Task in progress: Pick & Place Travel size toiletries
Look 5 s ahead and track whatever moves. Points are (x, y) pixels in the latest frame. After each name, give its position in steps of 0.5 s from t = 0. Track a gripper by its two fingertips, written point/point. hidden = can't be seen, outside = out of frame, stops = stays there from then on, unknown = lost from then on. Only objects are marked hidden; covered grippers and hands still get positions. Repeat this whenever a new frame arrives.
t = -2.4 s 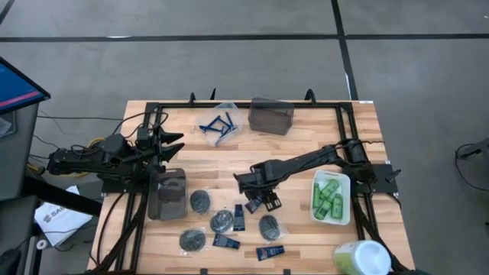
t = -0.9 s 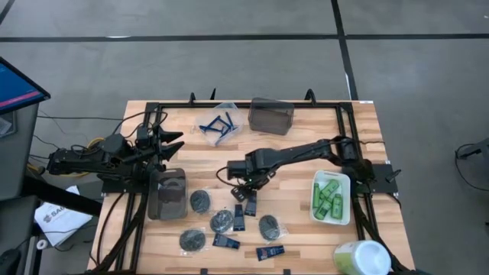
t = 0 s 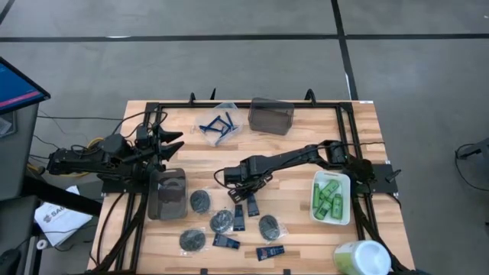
dark blue toiletry tube: (252, 205) (252, 205) (252, 204) (251, 205) (250, 205) (248, 206) (246, 206) (243, 196) (241, 166) (256, 131) (268, 114)
robot's right gripper: (244, 195)/(253, 189) (246, 195)/(252, 191) (250, 190)/(252, 188) (255, 193)/(251, 180) (262, 200)/(254, 187) (258, 200)/(251, 189) (256, 197)/(253, 193) (256, 193)/(254, 188) (253, 168)/(253, 162) (264, 120)/(267, 115) (270, 115)/(273, 110)

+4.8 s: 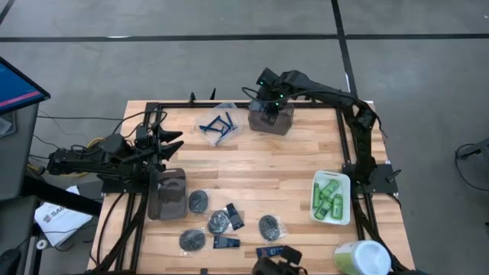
dark blue toiletry tube: (270, 252) (270, 252) (270, 252) (270, 252) hidden hidden hidden hidden (248, 257) stops
robot's right gripper: (269, 114)/(272, 109) (271, 119)/(274, 114) (274, 122)/(281, 113) (277, 177)/(281, 163) (284, 240)/(282, 222) (273, 262)/(272, 245) (276, 263)/(276, 246) (274, 257)/(274, 246) (275, 255)/(275, 248) (263, 259)/(266, 245) (240, 259)/(250, 249)

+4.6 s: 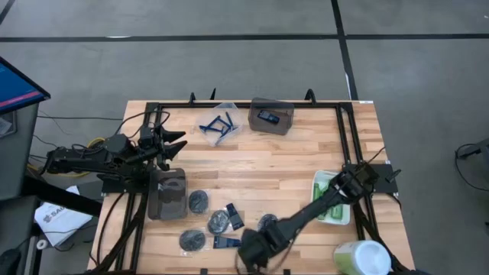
robot's left gripper: (185, 133)/(187, 141) (185, 133)/(187, 141) (193, 157)/(192, 160) (214, 195)/(213, 196) (224, 203)/(214, 216) (236, 198)/(225, 211) (236, 202)/(225, 214) (236, 203)/(227, 210) (234, 204)/(230, 208) (234, 203)/(232, 205) (242, 200)/(235, 207)
robot's right gripper: (260, 259)/(264, 244) (242, 257)/(252, 248) (233, 251)/(240, 245) (248, 237)/(248, 236) (249, 250)/(249, 250) (247, 251)/(248, 251) (246, 248)/(247, 248) stops

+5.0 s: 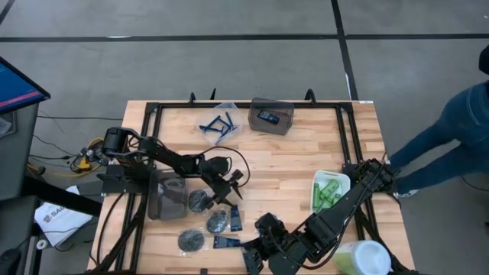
dark blue toiletry tube: (235, 218) (235, 218) (235, 218) (237, 218) (240, 209) (247, 167) (254, 125) (262, 113) (262, 113) (263, 123) (263, 123)
robot's left gripper: (243, 200)/(236, 207) (241, 205)/(229, 215) (244, 208)/(231, 217) (241, 209)/(232, 216) (240, 208)/(235, 212) (251, 175)/(248, 181) (250, 121)/(251, 127) (259, 109)/(261, 115) (257, 106)/(260, 113) (246, 100)/(251, 109) (168, 83)/(172, 95)
robot's right gripper: (245, 246)/(245, 245) (245, 246)/(245, 245) (245, 246)/(245, 246) (245, 246)/(245, 246) (245, 246)/(245, 246) (244, 244)/(244, 243) (241, 238)/(242, 237) (237, 234)/(238, 233) (236, 234)/(237, 234) (237, 232)/(237, 232) (247, 226)/(249, 224)

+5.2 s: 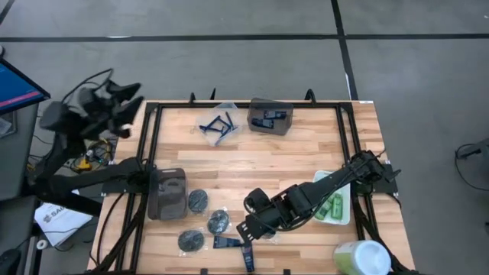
dark blue toiletry tube: (226, 242) (226, 242) (226, 242) (226, 242) (226, 242) (226, 240) hidden hidden (258, 144) stops
robot's left gripper: (142, 84)/(145, 96) (132, 97)/(131, 109) (135, 99)/(134, 111) (135, 99)/(134, 111) (135, 99)/(134, 111) (135, 99)/(134, 111) (135, 99)/(134, 111) (135, 99)/(134, 111) (135, 99)/(134, 111) (138, 101)/(138, 112) (139, 101)/(138, 113)
robot's right gripper: (249, 223)/(252, 221) (239, 226)/(240, 223) (231, 241)/(231, 227) (230, 251)/(230, 236) (234, 251)/(235, 237) (234, 247)/(235, 241) (229, 240)/(231, 233) (230, 186)/(231, 180) (255, 126)/(259, 123) (261, 126)/(264, 122) (258, 142)/(265, 133)

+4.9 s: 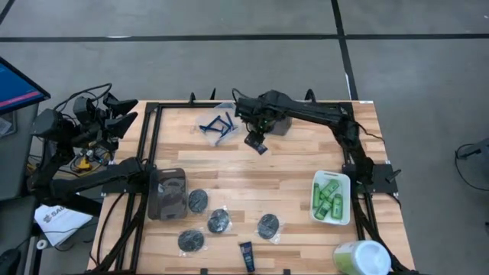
dark blue toiletry tube: (258, 144) (258, 144) (258, 144) (258, 144) (256, 145) (262, 133) (271, 117) hidden hidden (274, 118) (274, 118)
robot's right gripper: (258, 138)/(264, 128) (260, 147)/(266, 141) (252, 148)/(262, 139) (252, 151)/(260, 143) (255, 150)/(257, 148) (259, 123)/(259, 122) (269, 115)/(271, 113) (265, 129)/(272, 123) (260, 205)/(269, 201) (239, 240)/(248, 236) (243, 249)/(252, 244)

